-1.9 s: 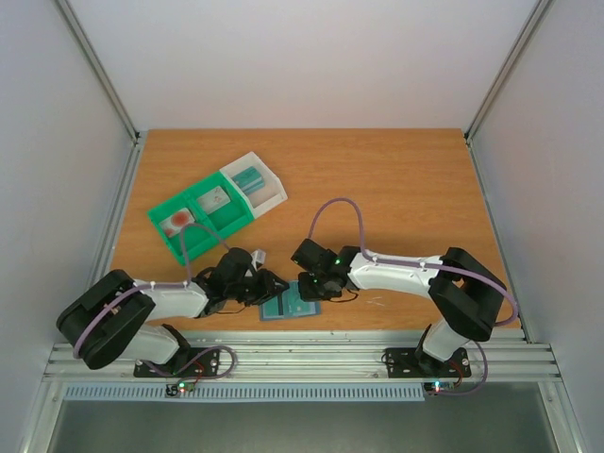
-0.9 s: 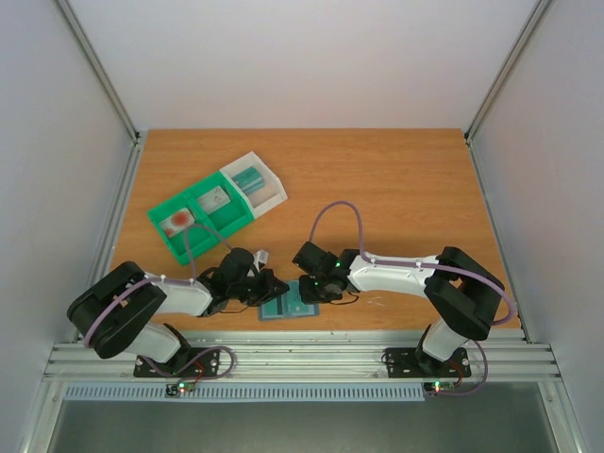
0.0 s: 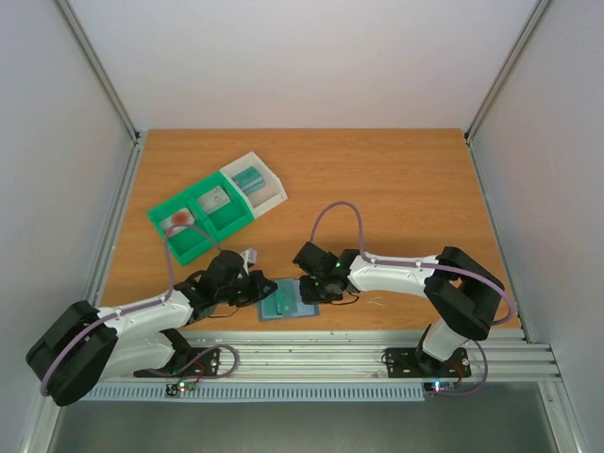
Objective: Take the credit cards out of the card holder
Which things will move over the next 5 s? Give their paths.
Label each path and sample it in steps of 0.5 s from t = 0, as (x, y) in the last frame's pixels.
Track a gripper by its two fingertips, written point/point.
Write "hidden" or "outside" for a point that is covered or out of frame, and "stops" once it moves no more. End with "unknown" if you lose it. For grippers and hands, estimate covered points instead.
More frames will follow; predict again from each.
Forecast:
robot's left gripper: (277, 287)/(277, 287) (277, 293)/(277, 293) (279, 294)/(282, 293) (282, 293)/(285, 291) (284, 293)/(288, 291) (284, 293)/(288, 290) (283, 296)/(287, 294) stops

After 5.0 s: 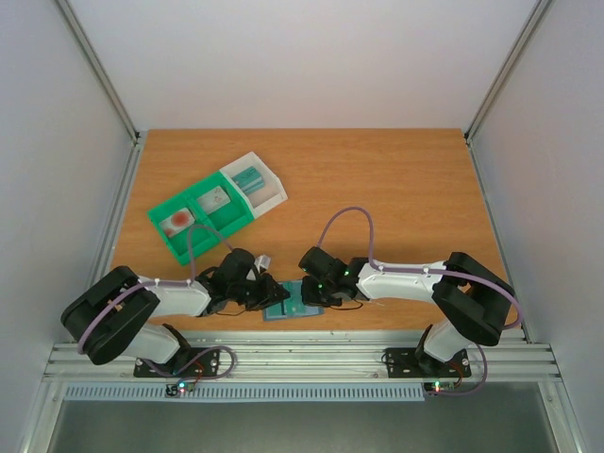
teal VIP card: (298, 297) (298, 297) (298, 297) (295, 297) (296, 297) (296, 297) (297, 297) (297, 297) (296, 297) (285, 297) (286, 294)
robot's right gripper: (304, 296)/(307, 296) (304, 296)/(307, 296) (304, 296)/(307, 296) (304, 296)/(307, 296) (304, 296)/(307, 296) (304, 296)/(307, 296) (305, 297)/(308, 296) (305, 296)/(308, 296) (307, 296)/(309, 295) (307, 296)/(310, 295) (313, 282)/(317, 279)

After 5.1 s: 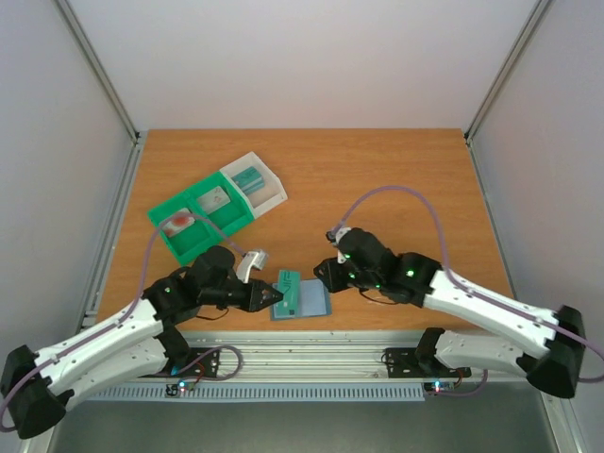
teal VIP card: (288, 293) (295, 295) (286, 265) (285, 260) (287, 275) (286, 283) (285, 284) (286, 269) (288, 242) (287, 231) (284, 227)
robot's left gripper: (283, 297)/(283, 297) (288, 303)/(288, 303) (275, 271)/(275, 271) (280, 260)/(280, 260) (277, 281)/(277, 281) (279, 284)/(279, 284) (277, 286)/(277, 286) (264, 243)/(275, 260) (250, 225)/(265, 230) (258, 227)/(269, 226) (267, 225)/(270, 224)
robot's right gripper: (314, 271)/(319, 267) (320, 283)/(325, 269) (335, 274)/(343, 260) (332, 276)/(341, 260) (303, 275)/(308, 259) (293, 282)/(294, 270) (293, 279)/(293, 279) (295, 269)/(295, 269) (298, 236)/(298, 236) (302, 226)/(302, 226) (297, 226)/(297, 226)

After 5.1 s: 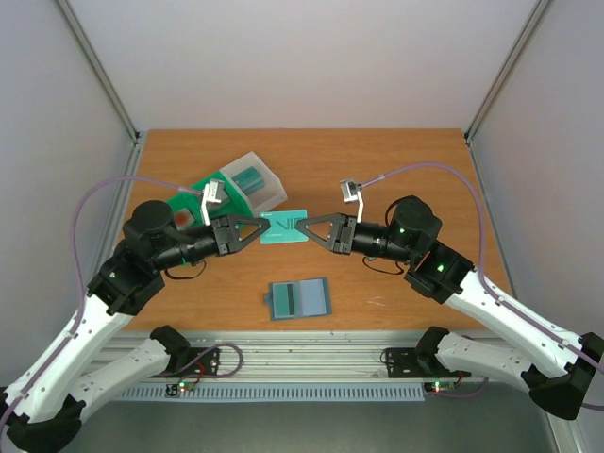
teal VIP card: (284, 226) (284, 226) (265, 205) (244, 179) (238, 168) (243, 171) (244, 173) (244, 174) (244, 175) (245, 176) hidden
robot's left gripper: (268, 224)/(270, 223) (270, 222)/(270, 222) (262, 207)/(262, 207) (231, 177)/(231, 177) (233, 160)/(233, 160) (239, 163)/(239, 163) (241, 165)/(241, 165) (230, 163)/(239, 155) (220, 159)/(232, 150) (229, 155)/(233, 154) (257, 180)/(257, 180)
robot's right gripper: (297, 226)/(297, 226) (299, 229)/(302, 224) (317, 249)/(333, 232) (317, 253)/(337, 238) (317, 254)/(339, 240) (317, 251)/(342, 237) (317, 250)/(344, 236) (319, 246)/(347, 231) (318, 246)/(347, 231) (321, 251)/(350, 236) (321, 252)/(349, 237)

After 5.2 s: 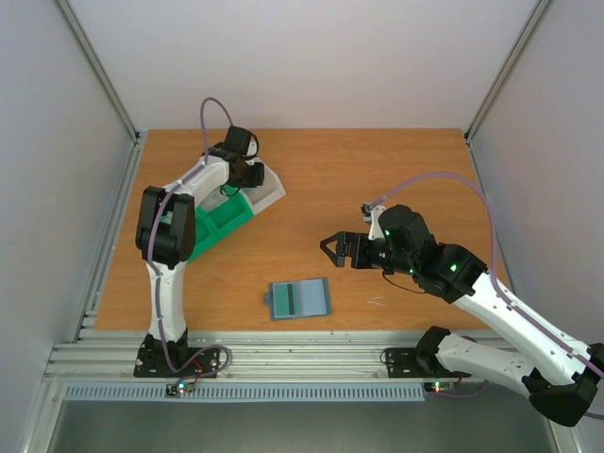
robot's left gripper: (260, 180)/(260, 180) (263, 181)/(263, 181) (260, 181)/(260, 181) (256, 176)/(256, 176) (251, 166)/(257, 168) (240, 170)/(259, 171) (246, 249)/(259, 246) (252, 273)/(264, 268) (262, 272)/(268, 268) (274, 284)/(276, 283) (276, 289)/(276, 289)
robot's right gripper: (321, 251)/(349, 236) (320, 248)/(350, 232) (323, 248)/(353, 232) (324, 247)/(355, 232) (325, 248)/(356, 233) (316, 261)/(337, 252) (290, 283)/(298, 279) (290, 292)/(295, 290) stops

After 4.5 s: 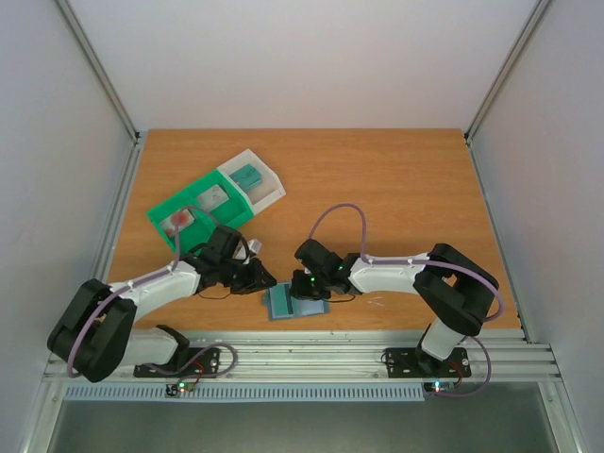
teal card with black stripe: (282, 300) (282, 301) (282, 301) (283, 301) (285, 300) (286, 300) (286, 299) (295, 293) (296, 282) (290, 267) (282, 257)
robot's left gripper: (274, 284)/(276, 283) (276, 290)/(276, 290) (276, 289)/(276, 289) (273, 290)/(275, 290) (274, 290)/(275, 290) (274, 290)/(275, 290) (274, 290)/(275, 290) (264, 292)/(268, 291) (255, 253)/(261, 253) (242, 257)/(245, 260) (248, 256)/(253, 262)
robot's right gripper: (289, 292)/(293, 290) (289, 292)/(292, 291) (289, 292)/(290, 292) (292, 292)/(292, 292) (294, 291)/(295, 291) (292, 291)/(294, 291) (294, 288)/(294, 288) (302, 284)/(302, 284) (298, 269)/(298, 269) (296, 251)/(296, 251) (292, 248)/(292, 248)

